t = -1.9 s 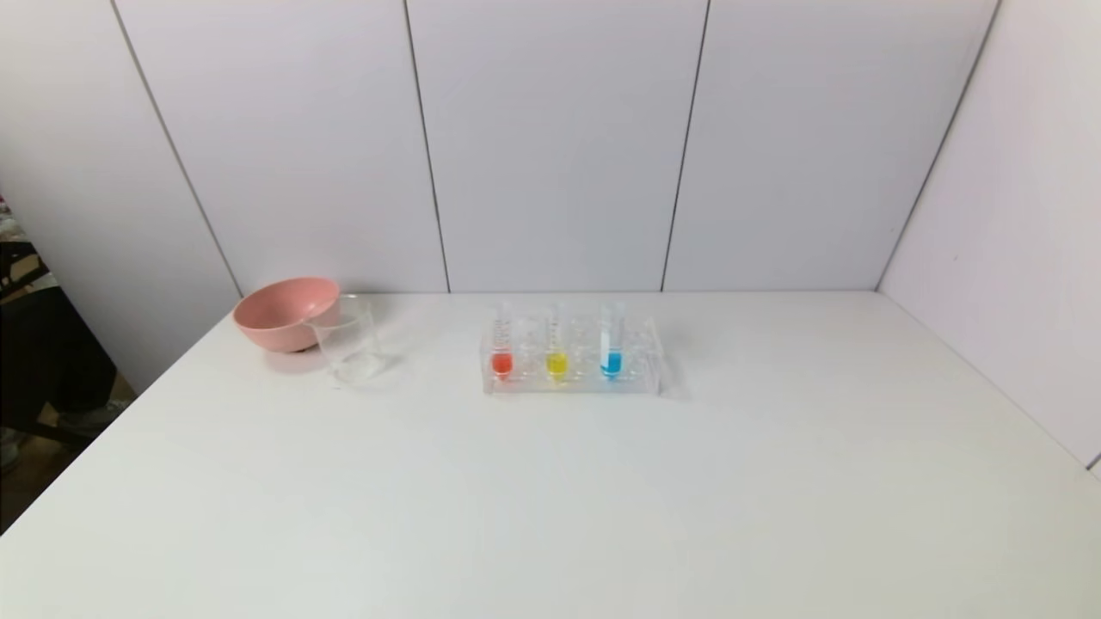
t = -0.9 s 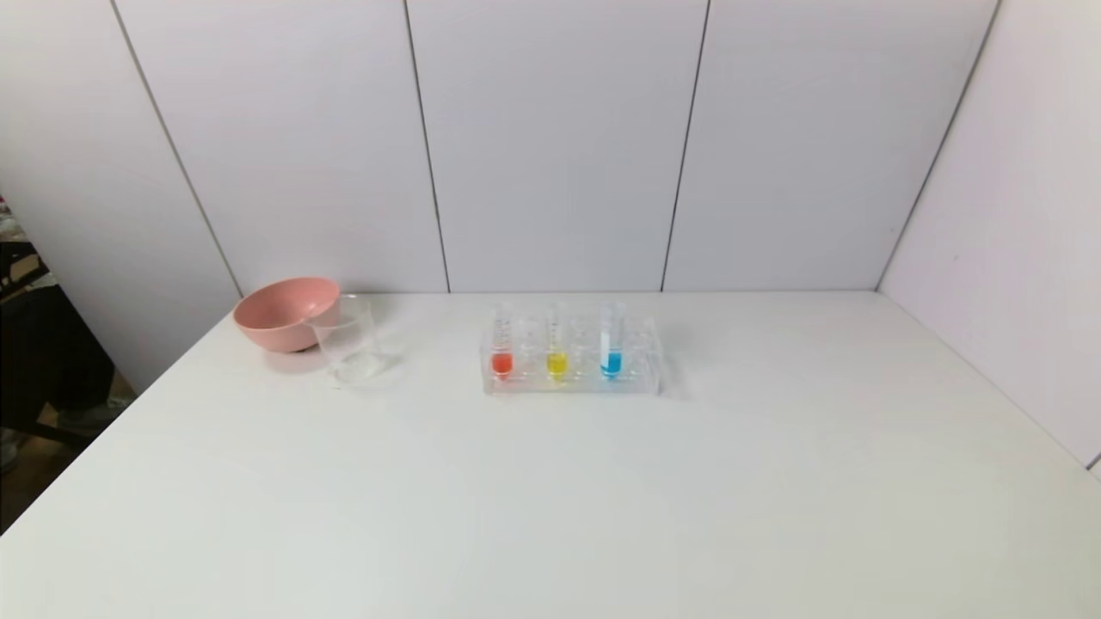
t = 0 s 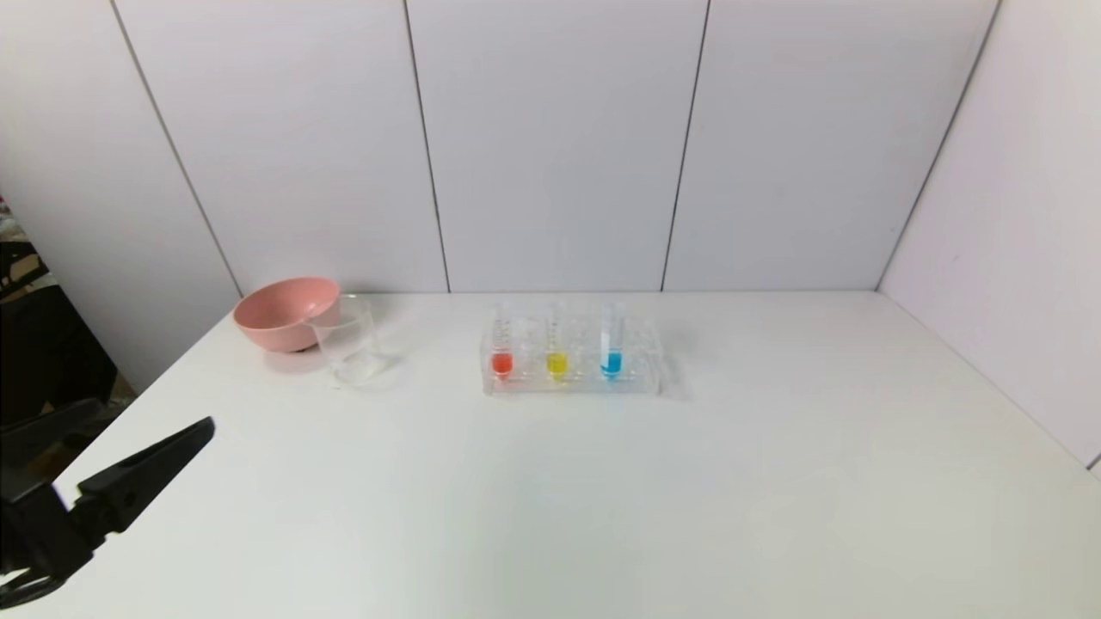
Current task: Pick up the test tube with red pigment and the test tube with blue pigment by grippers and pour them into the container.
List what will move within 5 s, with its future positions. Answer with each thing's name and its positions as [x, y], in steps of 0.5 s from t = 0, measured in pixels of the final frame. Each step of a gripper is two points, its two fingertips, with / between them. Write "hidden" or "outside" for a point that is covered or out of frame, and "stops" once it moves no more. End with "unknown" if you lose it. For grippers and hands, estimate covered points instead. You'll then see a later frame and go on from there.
test tube with red pigment: [502, 342] [502, 342] hidden hidden hidden hidden hidden hidden hidden hidden [386, 309]
robot's left gripper: [117, 407]/[216, 420] [353, 359]/[427, 371] [432, 352]/[514, 357] [456, 343]/[533, 344] [458, 323]/[528, 323] [466, 326]/[524, 326] [488, 324]/[505, 324] [486, 303]/[502, 303] [485, 269]/[503, 269] [478, 272]/[496, 273] [371, 286]/[388, 289]

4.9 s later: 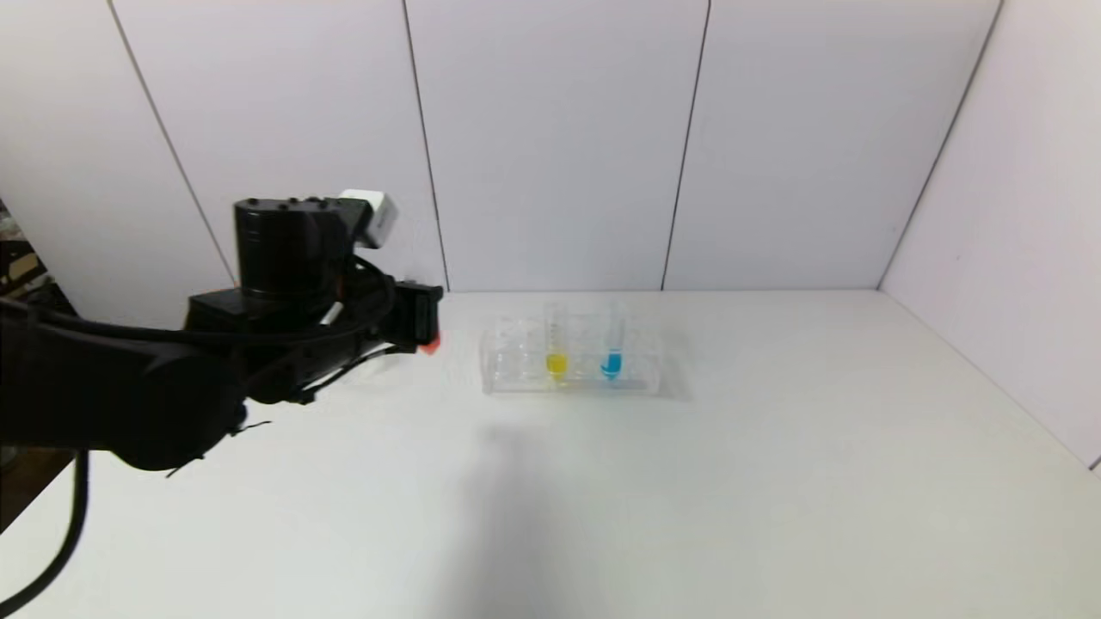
test tube with red pigment: [420, 313] [294, 297] [239, 284] [257, 273] [269, 274] [268, 288] [267, 302] [266, 309] [269, 309] [263, 309] [260, 307]
robot's left gripper: [409, 287]/[427, 290] [269, 283]/[281, 287] [231, 261]/[238, 267] [256, 251]/[265, 257] [286, 270]/[295, 277] [287, 297]/[293, 308] [284, 294]/[290, 307] [285, 294]/[290, 308] [286, 296]/[290, 311] [279, 299]/[282, 314] [275, 292]/[277, 308]

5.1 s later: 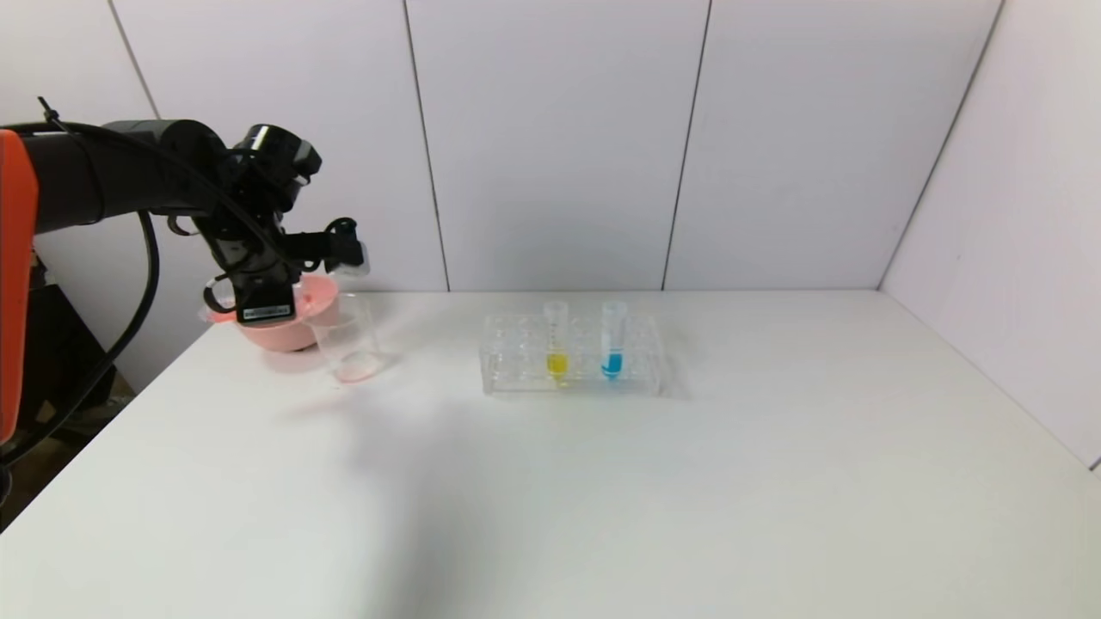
test tube with red pigment: [260, 306] [257, 301] [258, 299] [264, 299] [274, 296] [294, 271] [299, 250] [265, 253] [260, 265] [254, 277] [281, 305]
robot's left gripper: [274, 291]/[276, 307] [272, 283]/[274, 300] [271, 283]/[272, 299] [272, 289]/[271, 306] [285, 283]/[287, 299] [307, 247]/[321, 257] [299, 231]/[317, 232] [246, 232]/[266, 230] [201, 244]/[221, 241] [218, 250]/[236, 247] [212, 252]/[249, 246]

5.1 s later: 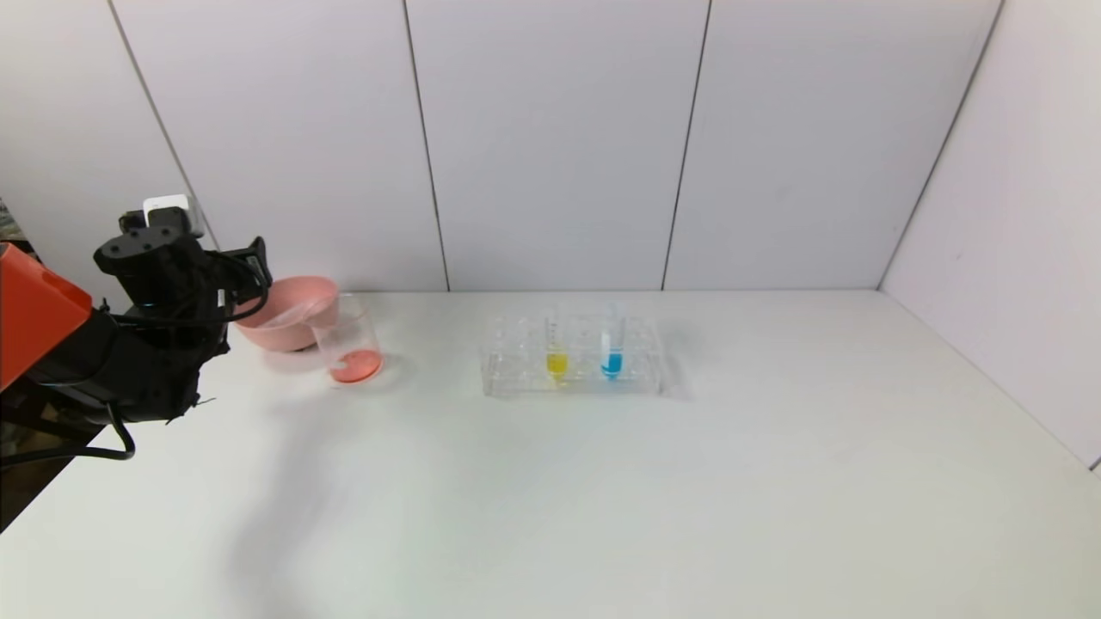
robot's left gripper: [204, 251]/[256, 243] [202, 250]/[281, 236] [295, 287]/[370, 283] [427, 328]/[512, 335] [509, 339]/[598, 338] [570, 356]/[654, 353] [578, 345]/[656, 341] [571, 319]/[642, 314] [574, 324]/[644, 321] [574, 321]/[643, 318] [598, 319]/[627, 318]

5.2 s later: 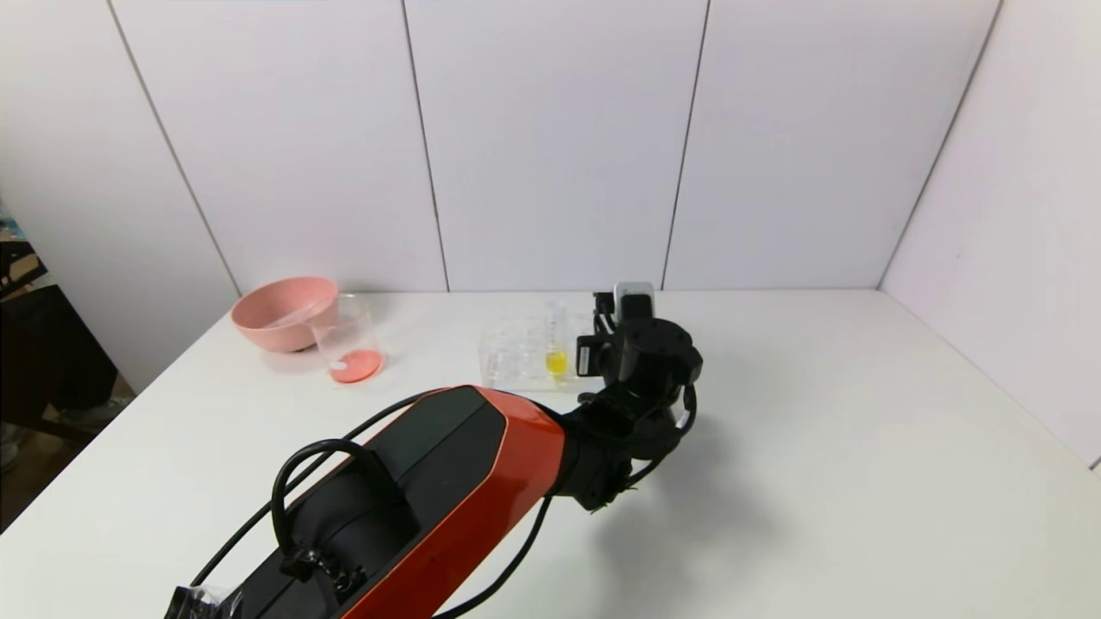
test tube with blue pigment: hidden hidden hidden hidden hidden [537, 291] [401, 286] [289, 280] [239, 275] [235, 271] [278, 273]
robot's left gripper: [605, 319]/[621, 319] [605, 318]/[621, 318] [609, 272]/[626, 271] [610, 258]/[628, 257] [606, 256]/[625, 255] [571, 264]/[592, 267] [406, 250]/[422, 255] [234, 260]/[242, 266] [203, 266]/[210, 272] [252, 229]/[259, 232] [293, 250]/[302, 255]

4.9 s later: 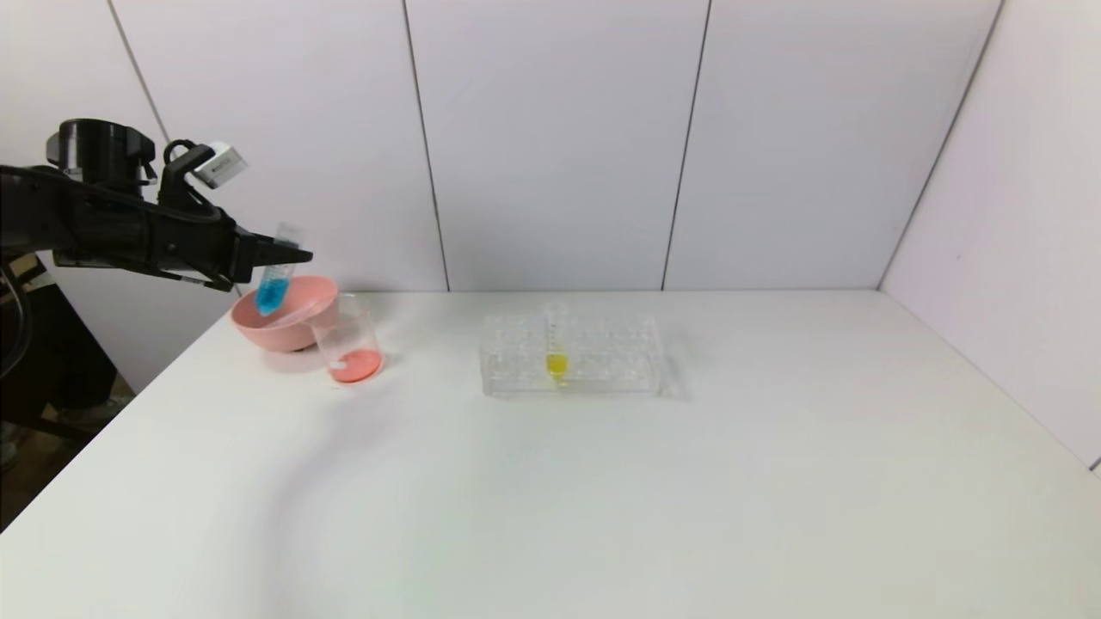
test tube with blue pigment: [279, 270] [275, 296] [256, 310] [254, 317] [258, 320] [254, 318] [253, 318] [251, 314] [253, 308] [273, 299] [293, 291]
robot's left gripper: [292, 248]/[301, 253] [297, 278]/[305, 286] [277, 298]/[283, 310] [282, 302]/[287, 315] [287, 307]/[291, 320] [283, 306]/[288, 320] [278, 305]/[282, 320] [276, 306]/[280, 321] [277, 299]/[279, 315] [283, 297]/[286, 313] [315, 274]/[326, 285]

